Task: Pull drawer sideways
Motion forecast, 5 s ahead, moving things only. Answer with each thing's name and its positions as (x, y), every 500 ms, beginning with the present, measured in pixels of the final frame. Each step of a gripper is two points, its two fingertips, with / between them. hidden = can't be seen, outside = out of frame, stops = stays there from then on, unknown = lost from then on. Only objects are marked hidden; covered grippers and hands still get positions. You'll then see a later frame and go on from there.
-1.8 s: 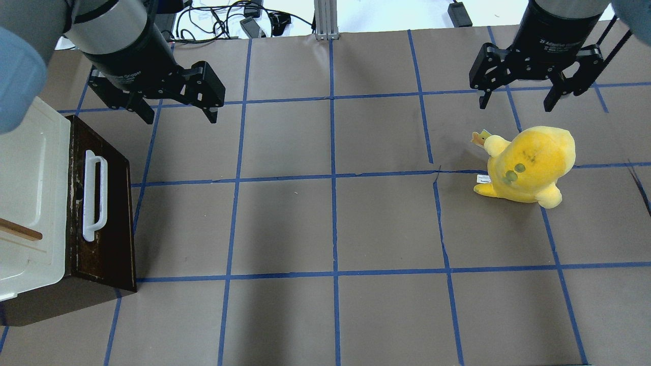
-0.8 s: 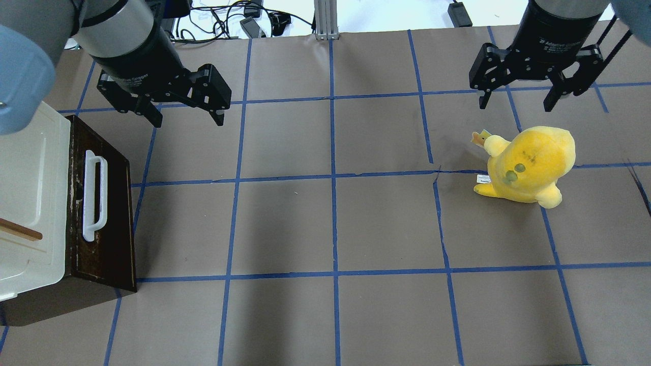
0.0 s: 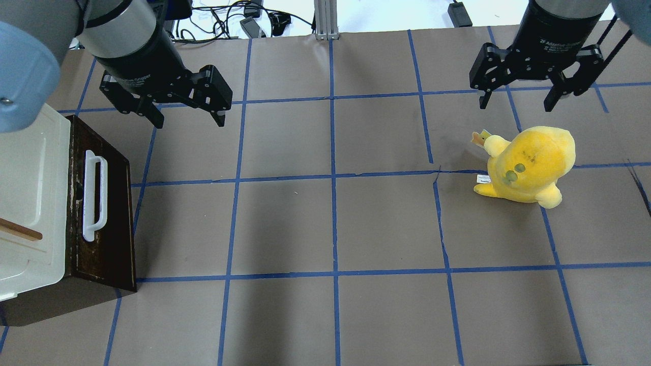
robot's left gripper: (165, 124)/(221, 122) (180, 130)/(235, 129) (188, 147)/(238, 157) (156, 163)/(200, 186) (140, 171)/(182, 194) (138, 172)/(180, 195) (131, 173)/(172, 196) (124, 167)/(162, 193) (121, 173)/(157, 197) (113, 176)/(145, 201) (98, 178)/(129, 205)

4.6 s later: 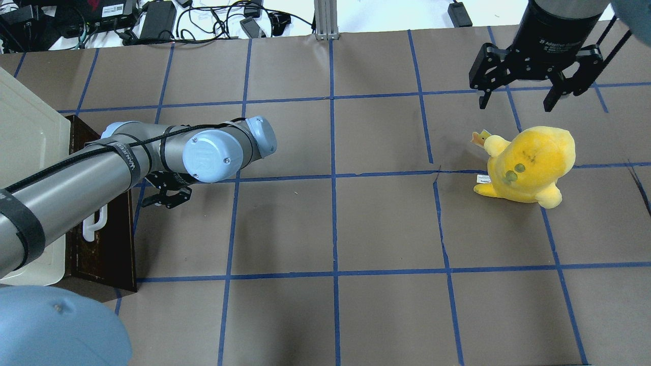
dark wooden drawer with white handle: (55, 201) (55, 201) (55, 201) (55, 201) (58, 201) (68, 201) (79, 199) (90, 199) (99, 198) (104, 198) (107, 197)
robot's left gripper: (110, 176)/(142, 203) (96, 178)/(126, 205) (87, 183)/(115, 207) (92, 193)/(103, 201) (96, 193)/(104, 200) (106, 189)/(114, 196) (118, 187)/(125, 195) (129, 184)/(137, 192) (139, 183)/(145, 191) (144, 182)/(151, 190) (147, 181)/(153, 189)

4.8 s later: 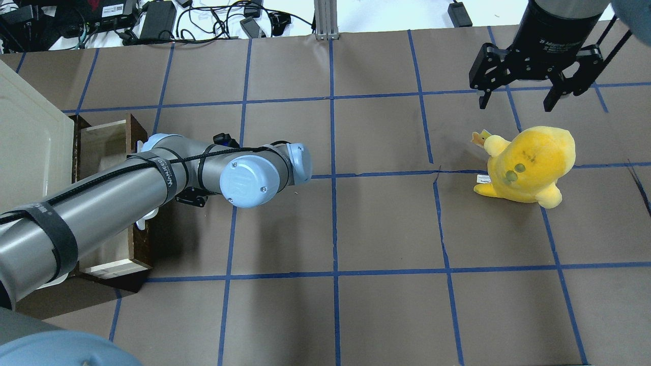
robot's left gripper: (146, 182)/(152, 190) (148, 181)/(154, 189) (153, 180)/(159, 188) (154, 178)/(161, 188) (151, 166)/(178, 195) (165, 176)/(208, 196) (178, 171)/(233, 178) (168, 148)/(226, 142) (145, 128)/(202, 119) stops

